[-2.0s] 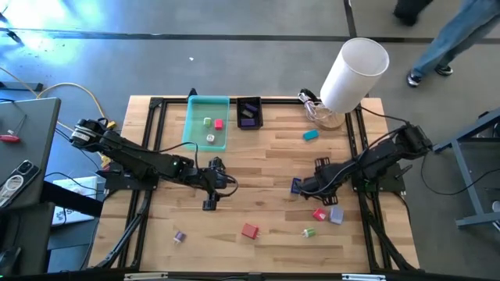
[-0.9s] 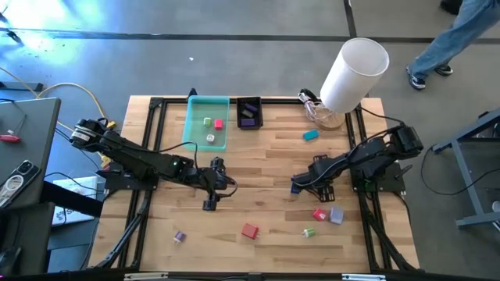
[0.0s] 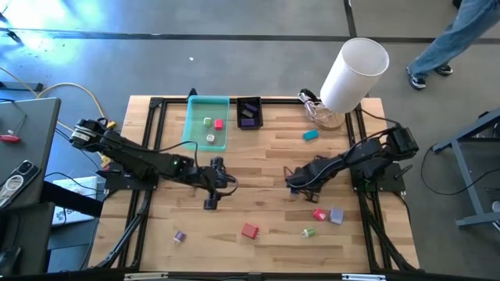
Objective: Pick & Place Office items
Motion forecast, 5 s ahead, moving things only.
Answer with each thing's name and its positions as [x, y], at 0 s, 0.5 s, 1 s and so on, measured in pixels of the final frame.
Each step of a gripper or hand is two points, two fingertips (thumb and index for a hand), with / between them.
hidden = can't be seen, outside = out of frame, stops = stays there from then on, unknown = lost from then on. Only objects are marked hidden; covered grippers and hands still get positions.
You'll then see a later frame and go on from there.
red toy brick: hidden hidden [295, 176] [286, 181] [293, 173] [306, 168] [304, 173] [290, 184] [282, 190] stops
robot's left gripper: [233, 182]/[231, 194] [233, 180]/[232, 192] [233, 181]/[232, 193] [233, 180]/[232, 192] [234, 180]/[233, 192] [238, 178]/[237, 190] [239, 178]/[239, 190] [253, 183]/[250, 195] [267, 170]/[265, 183] stops
robot's right gripper: [313, 183]/[315, 177] [320, 176]/[324, 171] [294, 177]/[298, 172] [280, 186]/[284, 180] [291, 177]/[295, 170] [314, 165]/[318, 158] [292, 186]/[293, 179] [282, 195]/[281, 187] stops

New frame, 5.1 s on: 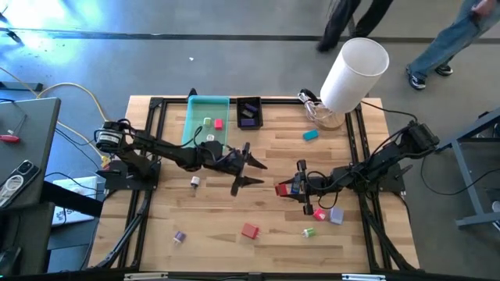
red toy brick: [281, 190] [279, 191] [274, 195] [269, 192] [266, 188] [266, 185] [266, 187] [250, 166] [233, 146] [235, 129] [247, 114]
hand on the left: outside outside outside outside [265, 32]/[261, 37] [264, 57]/[261, 62] [264, 66]/[260, 72] [307, 45]/[304, 51] [350, 23]/[347, 30] outside outside
robot's left gripper: [267, 170]/[264, 182] [268, 171]/[265, 184] [268, 181]/[262, 192] [267, 186]/[260, 198] [268, 185]/[261, 196] [267, 185]/[263, 191] [265, 186]/[263, 189] [264, 184]/[262, 187] [242, 155]/[243, 157] [232, 129]/[233, 130] [243, 116]/[245, 117]
robot's right gripper: [280, 194]/[279, 186] [280, 197]/[278, 189] [272, 201]/[270, 192] [266, 195]/[265, 186] [264, 187]/[263, 179] [263, 185]/[262, 177] [263, 187]/[261, 176] [270, 183]/[273, 172] [280, 194]/[282, 183] [276, 191]/[279, 180] [272, 184]/[275, 174]

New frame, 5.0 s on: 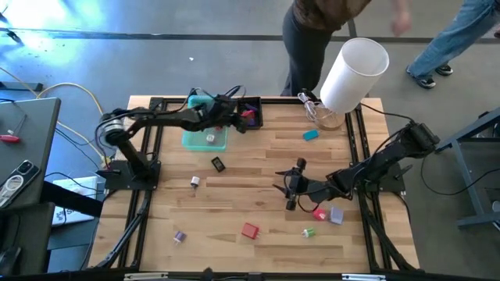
hand on the left: outside [345, 34]/[346, 41] [310, 52]/[311, 58] [299, 65]/[298, 73] [302, 76]/[299, 85] [302, 76]/[300, 84] [294, 76]/[291, 83] [290, 78]/[286, 85] [288, 75]/[284, 82] [289, 74]/[285, 81] [301, 73]/[297, 80]
hand on the right: [394, 28]/[398, 35] [341, 24]/[343, 31] [300, 36]/[302, 43] [281, 44]/[285, 51] [273, 35]/[278, 42] [280, 24]/[285, 34] [282, 41]/[287, 53] [280, 45]/[278, 58] [286, 52]/[284, 64] [300, 56]/[300, 66] [324, 56]/[331, 62]
robot's left gripper: [243, 116]/[245, 117] [243, 111]/[245, 112] [246, 112]/[248, 113] [245, 113]/[248, 114] [244, 113]/[247, 115] [245, 103]/[250, 109] [233, 124]/[237, 133] [222, 159]/[225, 169] [222, 164]/[224, 174] [226, 159]/[228, 169] [227, 157]/[229, 167]
robot's right gripper: [272, 184]/[275, 174] [271, 184]/[274, 174] [271, 183]/[273, 173] [271, 184]/[273, 174] [271, 185]/[273, 175] [269, 186]/[271, 176] [282, 199]/[285, 188] [298, 195]/[302, 185] [296, 222]/[295, 213] [298, 189]/[302, 181] [296, 199]/[298, 191]

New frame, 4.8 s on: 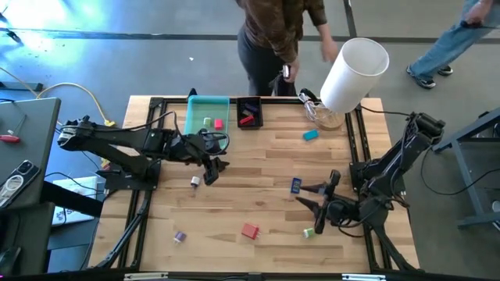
hand on the left: [292, 75]/[288, 82] [313, 70]/[309, 77] [319, 72]/[316, 79] outside [376, 34]/[372, 39] [394, 14]/[390, 20] outside outside outside outside outside
robot's left gripper: [227, 154]/[229, 163] [227, 160]/[229, 170] [227, 160]/[229, 169] [227, 160]/[229, 170] [227, 161]/[229, 170] [222, 162]/[224, 172] [222, 161]/[225, 171] [228, 160]/[229, 171] [233, 163]/[234, 173] [235, 163]/[236, 173] [237, 162]/[239, 172]
robot's right gripper: [296, 197]/[299, 188] [297, 191]/[300, 183] [293, 197]/[300, 178] [305, 188]/[319, 168] [299, 216]/[304, 188] [297, 211]/[301, 193] [305, 214]/[312, 196] [314, 224]/[321, 207] [319, 219]/[326, 203] stops

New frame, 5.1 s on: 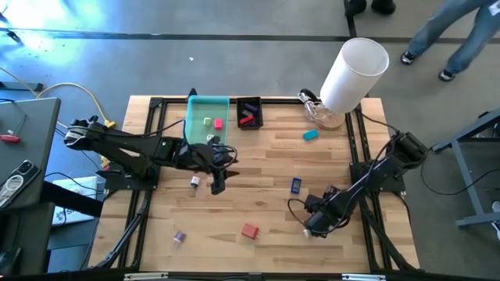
pink cube: hidden hidden hidden hidden hidden [297, 213] [288, 223] [273, 238] [269, 240] [272, 246] [273, 243]
robot's left gripper: [238, 162]/[240, 172] [240, 160]/[242, 171] [242, 172]/[244, 182] [244, 168]/[245, 179] [244, 168]/[245, 179] [258, 188]/[256, 199] [274, 201]/[268, 209] [276, 211]/[266, 217] [273, 212]/[264, 217] [274, 214]/[258, 222] [271, 221]/[251, 227]
robot's right gripper: [319, 219]/[325, 204] [318, 217]/[324, 203] [316, 216]/[321, 206] [317, 214]/[320, 208] [311, 215]/[313, 209] [288, 212]/[291, 204] [283, 223]/[286, 214] [268, 240]/[268, 231] [264, 243]/[263, 234] [266, 246]/[265, 237] [269, 251]/[268, 242]

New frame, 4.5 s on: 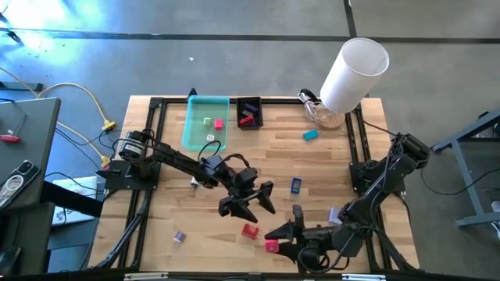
pink cube: [272, 246] [273, 243] [273, 240] [276, 232] [278, 224] [279, 217] [273, 214] [268, 212] [268, 213] [268, 214] [266, 201]
robot's left gripper: [274, 214]/[258, 222] [271, 221]/[251, 227] [269, 224]/[248, 233] [283, 210]/[269, 226] [286, 205]/[280, 226] [273, 208]/[276, 223] [274, 204]/[277, 218] [275, 204]/[278, 217] [275, 205]/[277, 216] [275, 205]/[277, 216] [270, 190]/[275, 204]
robot's right gripper: [266, 246]/[265, 237] [269, 251]/[268, 242] [269, 245]/[268, 234] [272, 234]/[274, 224] [273, 228]/[276, 219] [271, 220]/[274, 211] [264, 215]/[267, 207] [263, 216]/[266, 208] [262, 215]/[265, 207] [262, 221]/[266, 211] [275, 212]/[278, 203]

